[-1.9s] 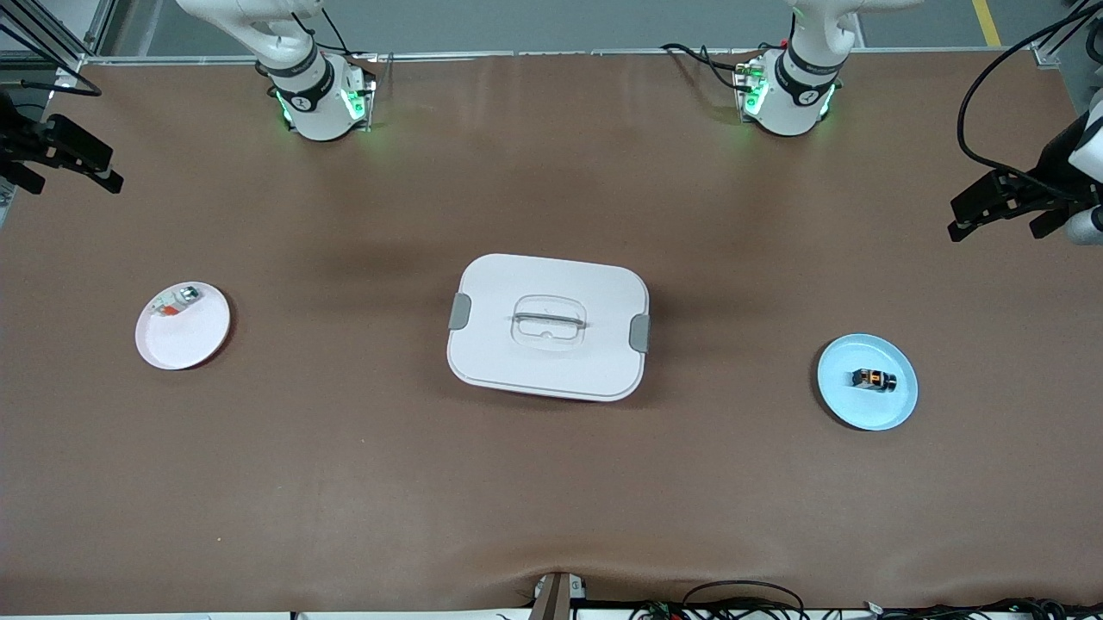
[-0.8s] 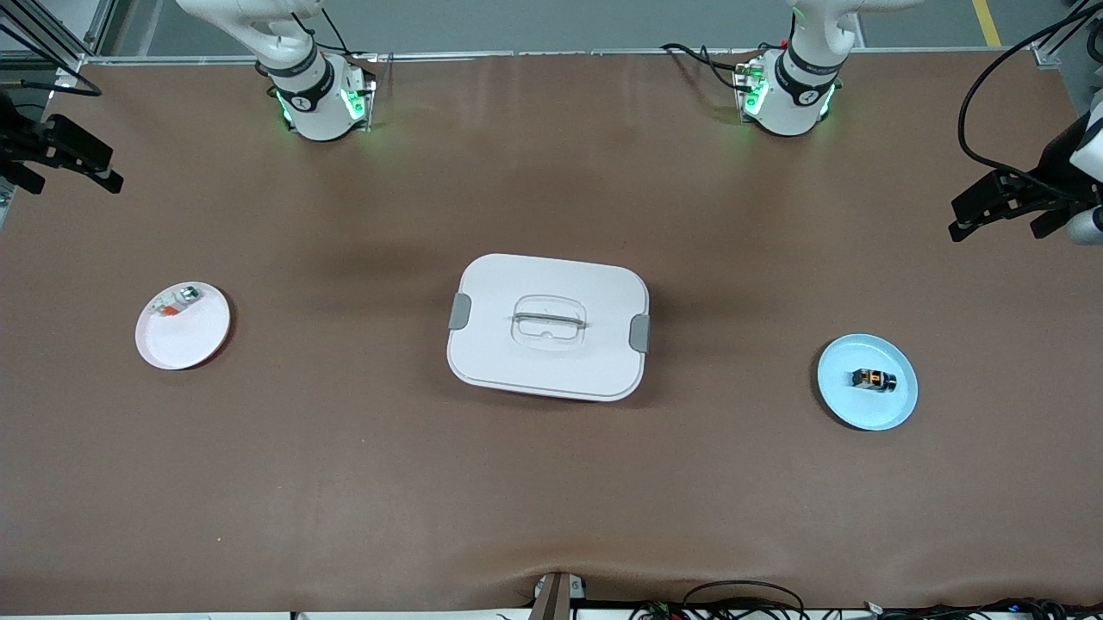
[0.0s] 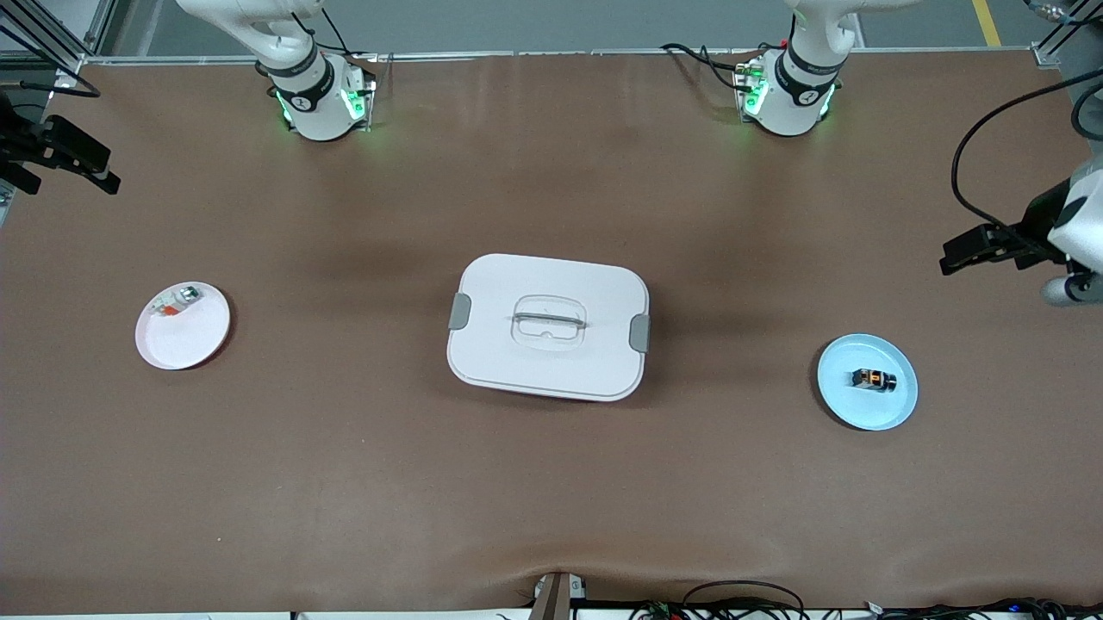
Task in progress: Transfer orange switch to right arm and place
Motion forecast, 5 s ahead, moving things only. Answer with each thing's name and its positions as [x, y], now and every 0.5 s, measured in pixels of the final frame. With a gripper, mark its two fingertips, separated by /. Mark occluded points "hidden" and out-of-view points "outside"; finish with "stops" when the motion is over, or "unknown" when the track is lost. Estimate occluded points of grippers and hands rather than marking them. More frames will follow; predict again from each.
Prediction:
robot's left gripper: [945, 269]/[1014, 264] [934, 309]/[996, 306] [902, 333]/[957, 336] [882, 354]/[932, 360] [871, 375]/[920, 380] [859, 374]/[905, 380] [855, 374]/[900, 380] [854, 375]/[899, 381] [853, 376]/[899, 383] [856, 378]/[890, 383] [866, 385]/[900, 389]

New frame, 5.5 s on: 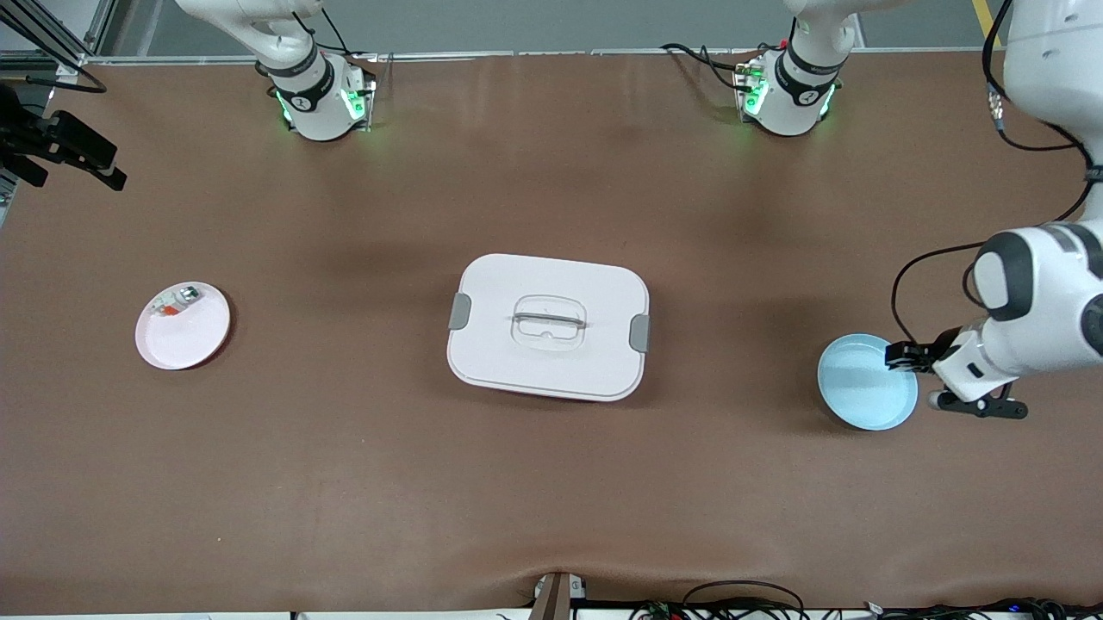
black and orange switch: [905, 358] [913, 303] [884, 250] [811, 226] [742, 216] [672, 206] [615, 215] [562, 231] [528, 244] [511, 232] [503, 225]
robot's left gripper: [890, 360]/[928, 365] [901, 302]/[939, 306] [866, 252]/[903, 251] [794, 230]/[828, 225] [738, 216]/[769, 202] [666, 222]/[687, 192] [592, 241]/[601, 201] [546, 258]/[552, 214] [514, 267]/[519, 224] [506, 262]/[511, 220] [487, 248]/[495, 207]
robot's right gripper: [48, 181]/[121, 184] [55, 183]/[128, 186] [52, 188]/[124, 191] [41, 201]/[112, 205] [101, 259]/[166, 262] [125, 277]/[186, 280] [183, 272]/[237, 270] [240, 248]/[283, 233] [314, 251]/[355, 229] [389, 236]/[429, 210] [478, 227]/[521, 196]

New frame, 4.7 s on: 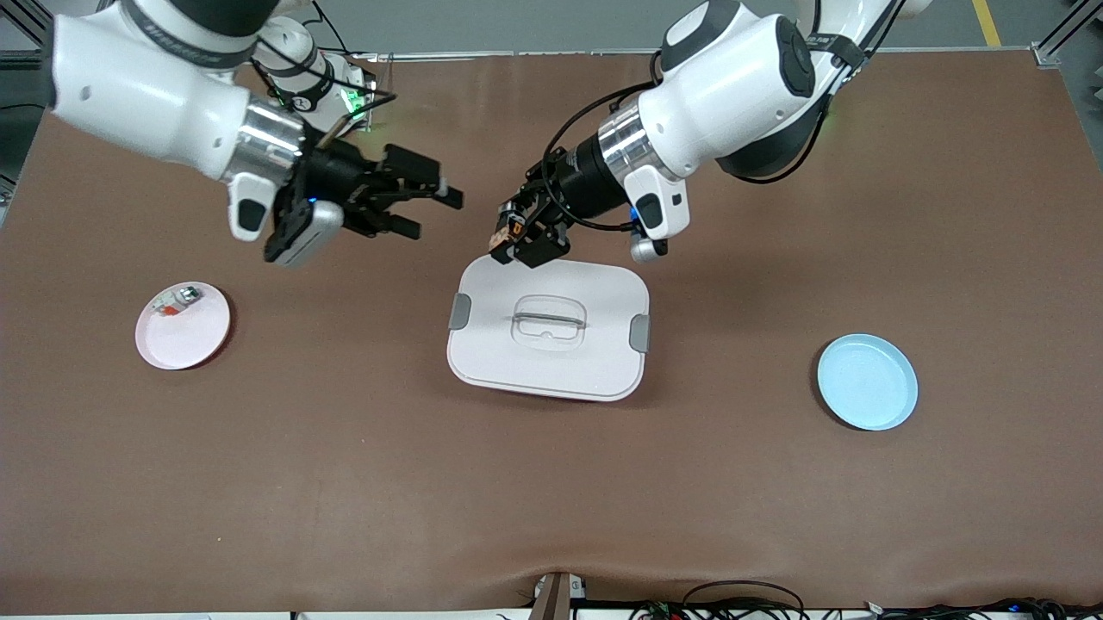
black and orange switch: [507, 227] [501, 224] [498, 222] [498, 222] [498, 222] [498, 222] [497, 224] [478, 243] [437, 278] [350, 282] [271, 294]
robot's left gripper: [498, 257]/[504, 216] [486, 247]/[494, 206] [487, 249]/[495, 209] [488, 249]/[496, 209] [488, 250]/[496, 209] [489, 251]/[497, 211] [489, 252]/[497, 212] [493, 257]/[503, 204] [549, 315]/[554, 260] [611, 368]/[614, 313] [669, 390]/[676, 339]
robot's right gripper: [421, 231]/[462, 203] [478, 232]/[521, 202] [474, 235]/[517, 206] [474, 239]/[517, 209] [479, 246]/[519, 218] [499, 250]/[518, 235] [499, 251]/[519, 236] [496, 270]/[516, 254] [439, 293]/[457, 276] [344, 293]/[362, 276] [263, 304]/[279, 284]

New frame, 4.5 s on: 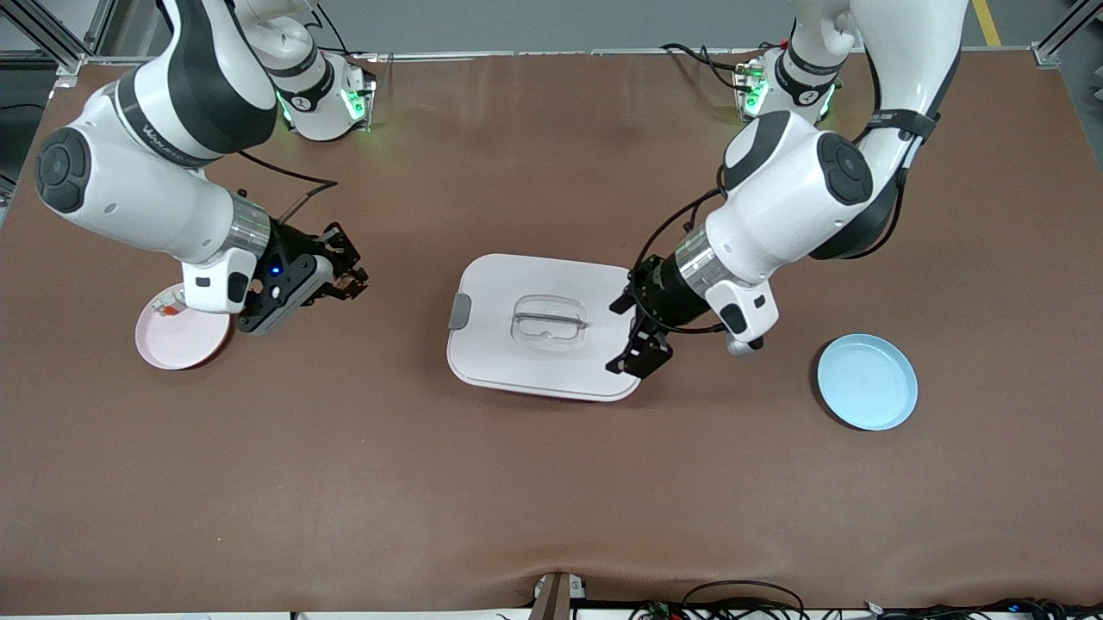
black and orange switch: [348, 282] [269, 294] [215, 303] [195, 307] [174, 311] [176, 312] [181, 317] [183, 322] stops
robot's left gripper: [612, 368]/[614, 313] [670, 390]/[677, 339] [726, 393]/[745, 352] [769, 392]/[809, 373] [857, 390]/[911, 387] [938, 357]/[1000, 353] [974, 327]/[1043, 321] [980, 315]/[1052, 308] [981, 283]/[1056, 278] [988, 250]/[1066, 244] [983, 247]/[1061, 243]
robot's right gripper: [343, 293]/[361, 276] [262, 304]/[278, 284] [211, 319]/[222, 297] [196, 324]/[206, 304] [175, 325]/[185, 306] [179, 322]/[188, 304] [183, 333]/[192, 315] stops

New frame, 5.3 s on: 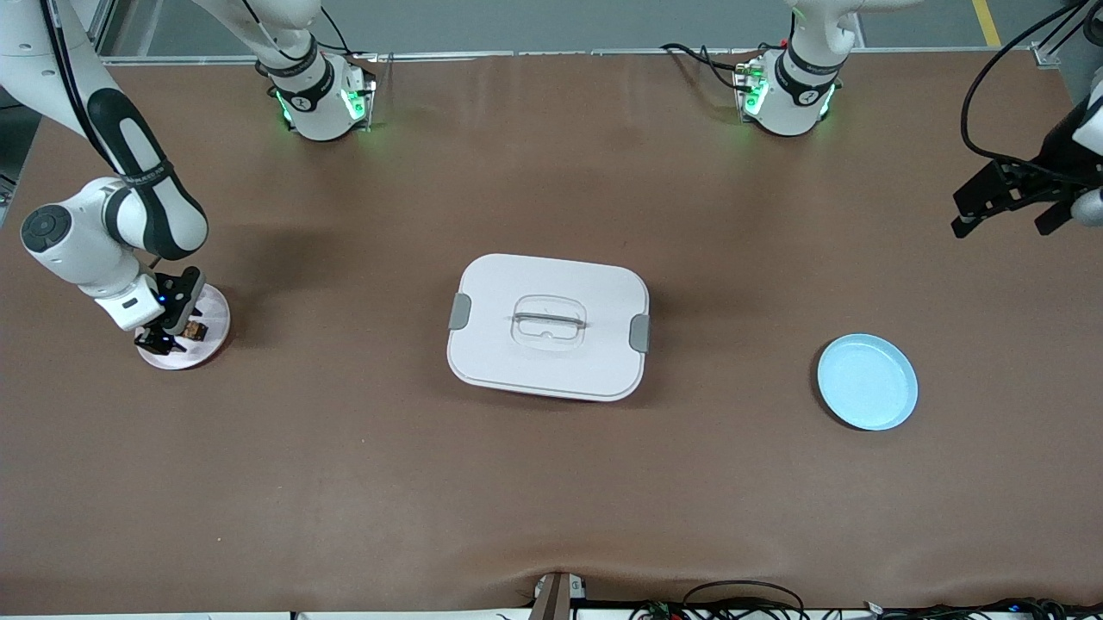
robot's right gripper: [179, 349]/[193, 316] [166, 354]/[184, 313] [157, 347]/[183, 305] [127, 334]/[163, 291] [94, 319]/[139, 280] [71, 296]/[130, 271] [81, 292]/[148, 280] [39, 277]/[112, 277] [37, 248]/[110, 249] [15, 221]/[82, 227] [23, 225]/[91, 225]

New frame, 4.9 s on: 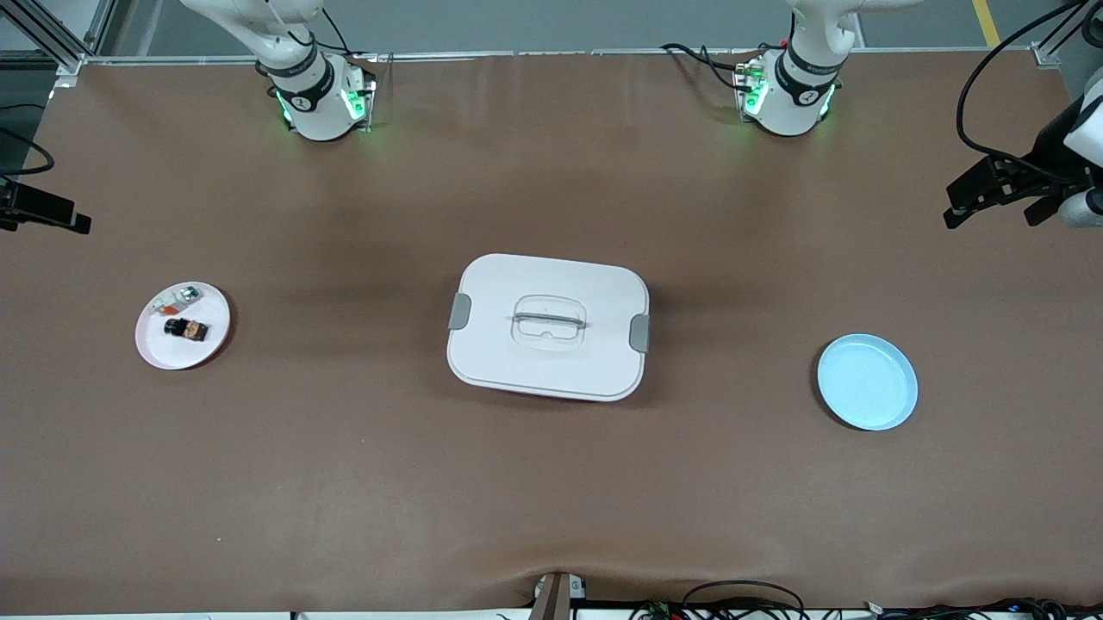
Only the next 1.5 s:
robot's right gripper: [20, 223]/[87, 226] [30, 219]/[100, 216] [25, 203]/[98, 198] [29, 190]/[102, 187]

